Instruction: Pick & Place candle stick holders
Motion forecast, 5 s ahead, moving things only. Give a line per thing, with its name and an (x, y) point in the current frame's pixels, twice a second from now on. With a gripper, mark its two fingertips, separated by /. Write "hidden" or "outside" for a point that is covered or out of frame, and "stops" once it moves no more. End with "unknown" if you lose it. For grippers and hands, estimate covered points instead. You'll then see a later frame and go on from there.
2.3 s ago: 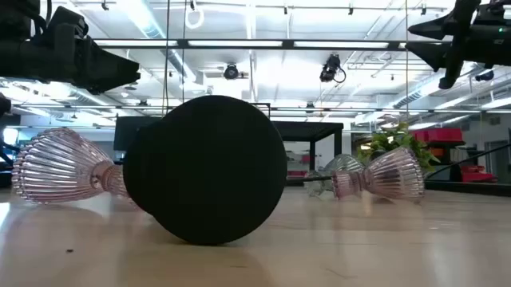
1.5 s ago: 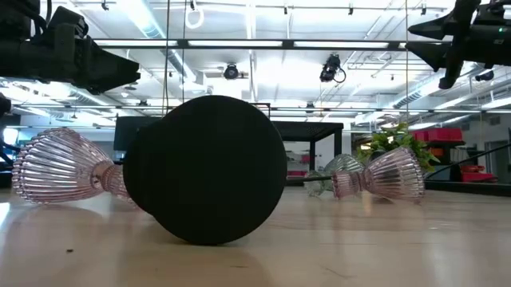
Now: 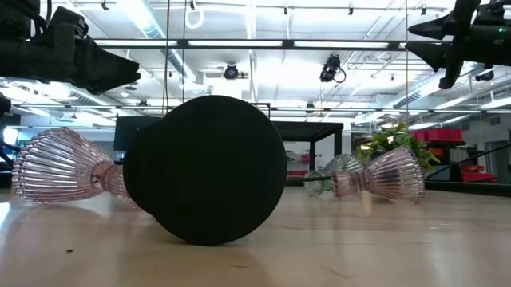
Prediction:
robot's right gripper: (406, 30)/(405, 44) (406, 30)/(405, 44) (406, 30)/(405, 44) (406, 30)/(405, 44) (415, 15)/(411, 32) outside/(336, 12) (300, 42)/(301, 51) (313, 93)/(309, 89) (322, 124)/(312, 116) (329, 149)/(318, 141) (329, 162)/(318, 153)

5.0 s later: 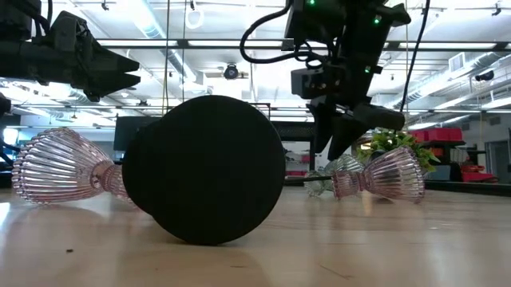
clear ribbed glass candle holder: (337, 175) (337, 175) (335, 176) (334, 176) hidden hidden (339, 147) (297, 109) (244, 61) (246, 70) (249, 74)
pink ribbed glass candle holder: (383, 177) (383, 177) (359, 179) (358, 179) (370, 177) (361, 178) stops
black metal candlestick holder: (213, 170) (213, 170) (218, 170) (212, 170) (203, 170) (197, 170) stops
black metal candlestick holder: (313, 179) (313, 179) (303, 179) (302, 179) (352, 177) (359, 177) (364, 177) (360, 177) (353, 176) stops
robot's right gripper: (329, 162)/(318, 153) (332, 176)/(320, 167) (324, 187)/(313, 177) (324, 189)/(314, 180) (334, 199)/(322, 191) (331, 200)/(324, 194) (322, 167)/(319, 163) (261, 103)/(263, 102) (220, 48)/(226, 51) (224, 49)/(230, 53) (235, 53)/(240, 57)

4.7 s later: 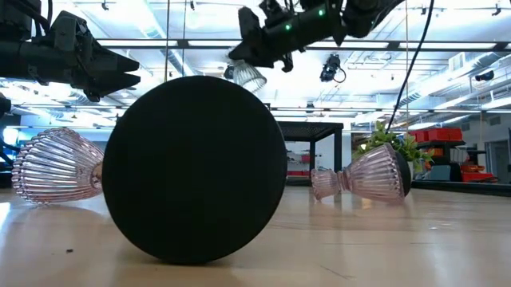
clear ribbed glass candle holder: (247, 73) (251, 74) (261, 80) hidden hidden hidden hidden hidden hidden hidden hidden
black metal candlestick holder: (351, 176) (358, 177) (365, 177) (360, 177) (355, 176) (356, 176) (357, 177) (359, 177) (364, 177) (362, 177) (354, 176)
robot's right gripper: (230, 57)/(236, 61) (238, 56)/(243, 60) (251, 65)/(255, 69) (247, 80)/(250, 85) (245, 97)/(249, 101) (249, 102)/(252, 106) (249, 105)/(253, 109) (247, 110)/(255, 117) (247, 109)/(254, 116) (246, 102)/(254, 109) (248, 91)/(255, 99)

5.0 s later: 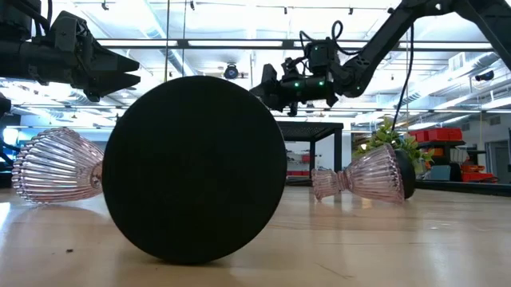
pink ribbed glass candle holder: (363, 177) (363, 177) (363, 177) (363, 177) (363, 177) (363, 177) (363, 177) (363, 177) (363, 177) (373, 177) (387, 179)
robot's right gripper: (248, 91)/(255, 99) (259, 70)/(266, 77) (292, 24)/(298, 33) outside outside (298, 15)/(293, 48) (297, 73)/(295, 88) (327, 136)/(327, 140) (333, 151)/(334, 152) (342, 202)/(342, 195) (347, 204)/(346, 200)

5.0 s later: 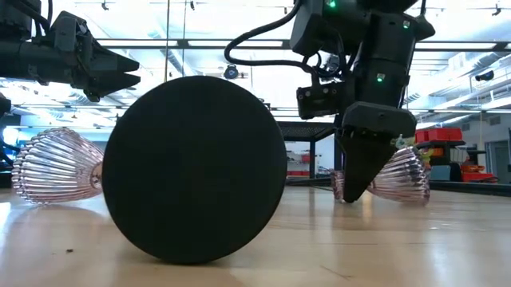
pink ribbed glass candle holder: (387, 179) (350, 99) (313, 19) (296, 6) (279, 34) (289, 55) (296, 75) (297, 91) (309, 102) (301, 111) (300, 116)
robot's right gripper: (347, 204)/(346, 200) (314, 132)/(313, 134) (280, 35)/(281, 41) (269, 10)/(275, 12) (257, 35)/(263, 36) (273, 35)/(279, 39) (279, 57)/(282, 62) (284, 78)/(288, 82) (299, 87)/(304, 91) (286, 97)/(291, 101) (288, 104)/(294, 107)

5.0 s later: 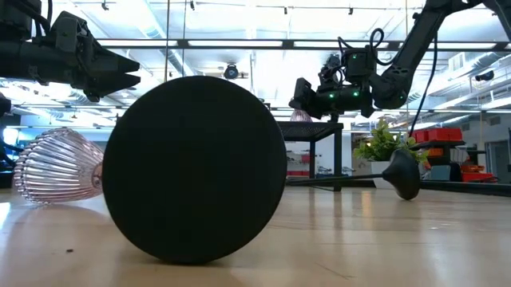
robot's left gripper: (141, 81)/(140, 70) (141, 81)/(140, 70) (141, 81)/(140, 70) (141, 81)/(140, 70) (141, 81)/(140, 70) (141, 81)/(140, 70) (141, 77)/(136, 62) (136, 90)/(124, 72) (127, 106)/(104, 88) (124, 114)/(91, 95) (122, 164)/(85, 158)
robot's right gripper: (288, 104)/(294, 107) (287, 106)/(295, 111) (283, 103)/(290, 108) (284, 103)/(291, 108) (280, 101)/(291, 109) (284, 82)/(294, 91) (284, 32)/(287, 49) outside/(279, 21) outside/(278, 20) outside/(280, 10) outside/(282, 5)

